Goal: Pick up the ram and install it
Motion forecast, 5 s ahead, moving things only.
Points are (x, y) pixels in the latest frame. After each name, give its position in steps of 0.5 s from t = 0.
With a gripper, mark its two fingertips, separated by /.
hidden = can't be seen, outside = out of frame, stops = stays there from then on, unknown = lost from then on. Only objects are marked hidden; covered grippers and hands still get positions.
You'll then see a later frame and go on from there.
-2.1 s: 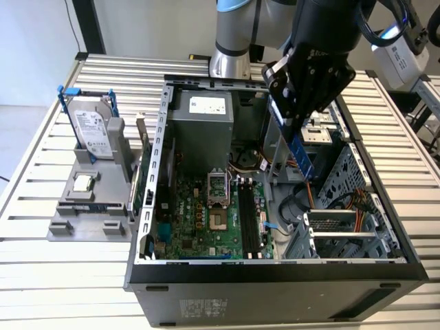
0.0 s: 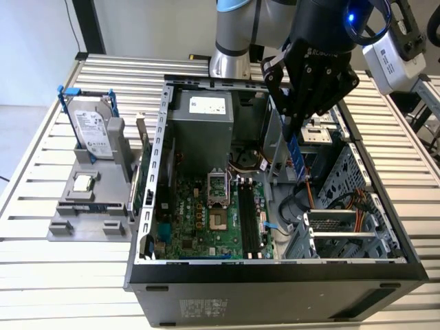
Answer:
blue RAM stick: (291, 138) (290, 139) (290, 141) (289, 142) (289, 143) (288, 145) (288, 147) (287, 149) (286, 152) (286, 155) (286, 157)
gripper: (253, 111)/(253, 111) (252, 112)/(252, 112) (252, 114)/(252, 114) (251, 115)/(251, 115) (251, 115)/(251, 115) (251, 116)/(251, 116) (250, 118)/(250, 118) (250, 120)/(250, 120) (249, 122)/(249, 122) (249, 124)/(249, 124) (249, 125)/(249, 125)

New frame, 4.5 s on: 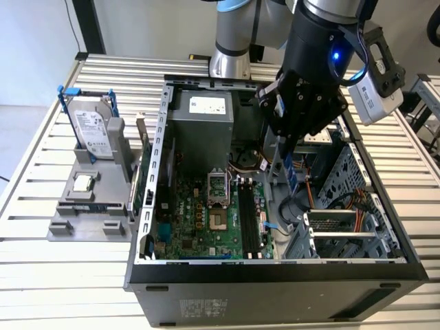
blue RAM stick: (286, 155) (286, 157) (285, 159) (285, 161) (284, 163) (284, 165) (283, 167) (283, 167) (283, 170) (282, 173) (280, 177)
gripper: (249, 124)/(249, 124) (249, 125)/(249, 125) (248, 127)/(248, 127) (248, 128)/(248, 128) (247, 130)/(247, 130) (247, 131)/(247, 131) (247, 133)/(247, 133) (248, 134)/(248, 134) (247, 135)/(247, 135) (246, 138)/(246, 138) (244, 141)/(244, 141)

